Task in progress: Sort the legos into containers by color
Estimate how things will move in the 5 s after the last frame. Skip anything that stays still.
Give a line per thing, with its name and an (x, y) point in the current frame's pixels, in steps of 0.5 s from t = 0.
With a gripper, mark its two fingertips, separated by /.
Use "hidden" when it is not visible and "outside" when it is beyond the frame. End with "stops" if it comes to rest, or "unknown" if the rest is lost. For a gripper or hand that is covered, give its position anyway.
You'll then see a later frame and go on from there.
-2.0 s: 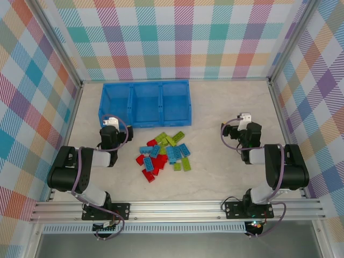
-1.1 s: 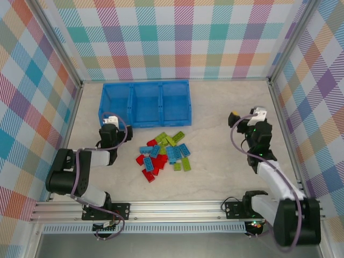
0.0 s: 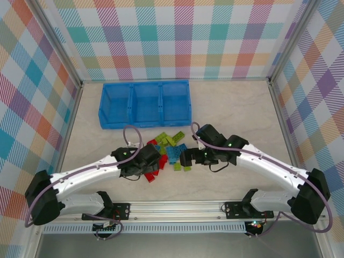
robot's left gripper: (133, 168)/(153, 163) (140, 166)/(156, 163) (141, 165)/(149, 163) (139, 156)/(144, 154) (118, 109)/(122, 107) (110, 108)/(120, 101) (122, 108)/(137, 105) (128, 142)/(143, 156) (128, 142)/(143, 157) (121, 136)/(140, 144) (115, 144)/(135, 140)
robot's right gripper: (183, 161)/(201, 160) (186, 162)/(204, 161) (186, 162)/(204, 161) (186, 162)/(204, 161) (184, 158)/(201, 157) (188, 156)/(206, 156) (183, 146)/(202, 148) (173, 131)/(188, 136) (179, 137)/(184, 139) (181, 123)/(186, 125) (167, 105)/(172, 105)

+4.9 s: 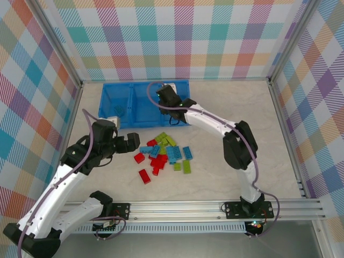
small red lego brick: (139, 158) (139, 158) (139, 158) (139, 158) hidden hidden hidden hidden (146, 117) stops
robot's left gripper: (115, 140)/(136, 138) (116, 153)/(134, 145) (121, 165)/(137, 154) (130, 159)/(145, 155) (132, 162)/(142, 159) (131, 148)/(138, 145) (141, 108)/(148, 105) (141, 110)/(151, 106) (140, 107)/(153, 105) (133, 139)/(150, 151) (138, 152)/(149, 170)
robot's right gripper: (165, 104)/(170, 103) (167, 110)/(175, 109) (169, 110)/(181, 108) (173, 129)/(185, 125) (172, 128)/(183, 124) (168, 141)/(180, 137) (166, 144)/(180, 141) (170, 142)/(185, 139) (169, 146)/(183, 142) (168, 145)/(176, 141) (170, 142)/(173, 141)

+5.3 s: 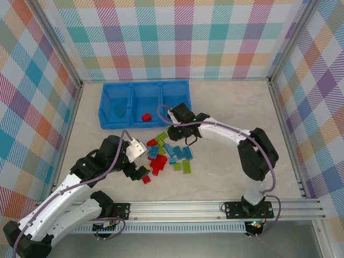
green lego brick: (170, 130) (174, 123) (177, 116) (181, 109) stops
blue lego brick: (154, 152) (154, 152) (154, 152) (154, 152) hidden (154, 153) hidden hidden hidden hidden (116, 110)
robot's left gripper: (137, 150)/(148, 167) (132, 145)/(146, 162) (129, 143)/(145, 158) (137, 146)/(156, 148) (149, 151)/(161, 152) (154, 150)/(160, 150) (137, 118)/(142, 117) (113, 103)/(119, 100) (111, 100)/(119, 96) (104, 125)/(116, 125) (101, 141)/(115, 143)
robot's right gripper: (171, 135)/(175, 133) (173, 106)/(177, 106) (170, 108)/(177, 106) (182, 131)/(195, 127) (186, 142)/(201, 138) (188, 146)/(204, 143) (185, 143)/(201, 141) (187, 144)/(203, 140) (185, 141)/(201, 137) (152, 173)/(164, 168) (142, 181)/(152, 176)

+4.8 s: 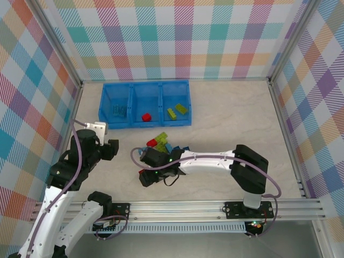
long red lego brick: (145, 176) (145, 176) (145, 176) hidden (151, 125) (141, 110) hidden (145, 111) stops
robot's left gripper: (101, 138)/(115, 140) (101, 142)/(115, 144) (100, 142)/(115, 144) (104, 143)/(120, 147) (124, 143)/(140, 154) (111, 142)/(131, 145) (111, 143)/(131, 144) (129, 152)/(148, 149) (133, 151)/(150, 147) (136, 149)/(152, 145) (135, 151)/(146, 149)
robot's right gripper: (144, 180)/(154, 175) (136, 176)/(146, 170) (144, 179)/(152, 173) (151, 178)/(154, 175) (150, 126)/(154, 124) (139, 112)/(145, 110) (142, 114)/(151, 110) (176, 138)/(190, 130) (175, 149)/(191, 140) (175, 149)/(191, 140) (174, 151)/(189, 142)

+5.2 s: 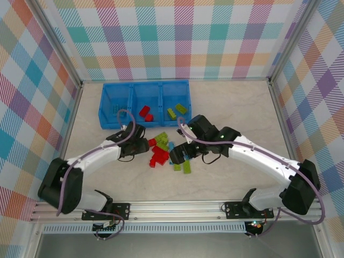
blue lego brick: hidden hidden (116, 114) hidden hidden (117, 122) stops
small green lego brick: (164, 141) (164, 141) (164, 141) (164, 141) (164, 141) hidden hidden hidden (171, 117) stops
robot's left gripper: (133, 148)/(144, 146) (107, 104)/(116, 98) (108, 104)/(121, 96) (127, 99)/(146, 99) (137, 141)/(150, 159) (134, 143)/(145, 163) (136, 145)/(146, 165) (129, 137)/(145, 153) (125, 135)/(142, 149) (135, 136)/(153, 144) (140, 142)/(157, 145)
robot's right gripper: (172, 157)/(187, 150) (171, 156)/(186, 149) (175, 154)/(191, 147) (180, 148)/(198, 145) (174, 149)/(187, 147) (161, 142)/(170, 138) (163, 141)/(167, 139) (171, 103)/(174, 102) (168, 105)/(175, 103) (176, 127)/(185, 122) (178, 140)/(189, 135)

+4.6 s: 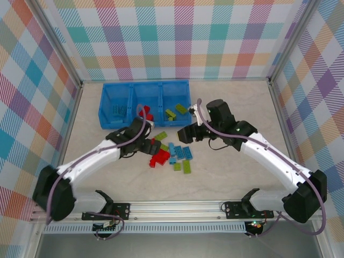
small red lego brick: (151, 142) hidden hidden (140, 145) hidden hidden (149, 110) (154, 111) (154, 111) (154, 111) hidden
green lego brick: (162, 146) (162, 146) (153, 146) (155, 145) (159, 144) stops
robot's left gripper: (137, 139)/(155, 145) (141, 141)/(158, 143) (140, 140)/(150, 140) (132, 142)/(143, 141) (138, 142)/(141, 142) (140, 102)/(144, 101) (142, 101)/(150, 100) (132, 96)/(145, 97) (137, 151)/(146, 167) (129, 148)/(146, 152) (120, 146)/(139, 149)
robot's right gripper: (178, 134)/(188, 129) (178, 140)/(189, 135) (178, 140)/(189, 135) (178, 139)/(189, 136) (177, 140)/(189, 137) (175, 141)/(187, 137) (176, 140)/(189, 136) (171, 143)/(185, 138) (168, 148)/(179, 143) (167, 143)/(176, 140) (169, 146)/(173, 145)

